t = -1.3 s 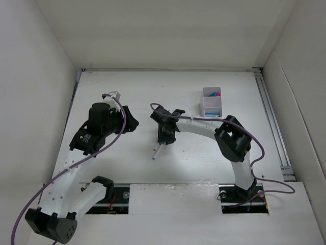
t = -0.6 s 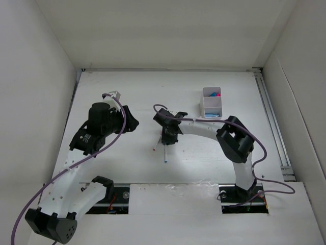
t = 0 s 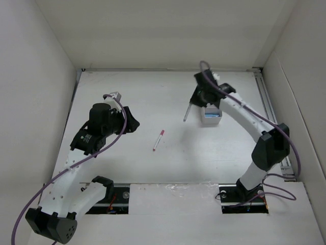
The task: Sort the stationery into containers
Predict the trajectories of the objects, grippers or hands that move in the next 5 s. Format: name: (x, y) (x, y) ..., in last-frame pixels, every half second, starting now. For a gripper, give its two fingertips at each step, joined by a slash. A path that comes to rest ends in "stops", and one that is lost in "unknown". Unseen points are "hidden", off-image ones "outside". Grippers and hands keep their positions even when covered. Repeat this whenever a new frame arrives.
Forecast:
blue-capped white marker: (188, 110) (209, 99) (216, 98) (211, 103) hidden (215, 104) stops
pink-capped white marker: (158, 140) (158, 140) (158, 140) (158, 140) (158, 140) (158, 140) (158, 141) (167, 136) (218, 90) (215, 99) (211, 103)
robot's right gripper: (192, 103)/(192, 103) (227, 82)/(228, 82) (226, 88)/(226, 88) (222, 92)/(222, 92) (215, 91)/(224, 100) (167, 121)/(175, 123) (157, 135)/(161, 135) (163, 134)/(163, 134) (225, 80)/(225, 80) (229, 85)/(229, 85) (222, 90)/(222, 90)

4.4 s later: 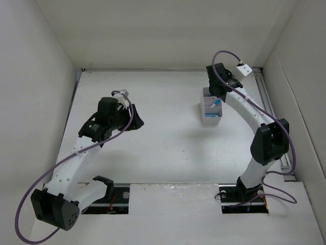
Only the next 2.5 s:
pink-capped white marker: (215, 99) (212, 102) hidden hidden (218, 106) (218, 106)
robot's left gripper: (134, 123)/(143, 122) (136, 124)/(144, 123) (136, 124)/(145, 124) (130, 121)/(147, 120) (129, 120)/(146, 118) (128, 119)/(144, 115)
robot's right gripper: (229, 84)/(229, 84) (223, 89)/(223, 89) (217, 92)/(224, 102) (204, 91)/(218, 102) (177, 141)/(191, 143) (175, 159)/(188, 158)

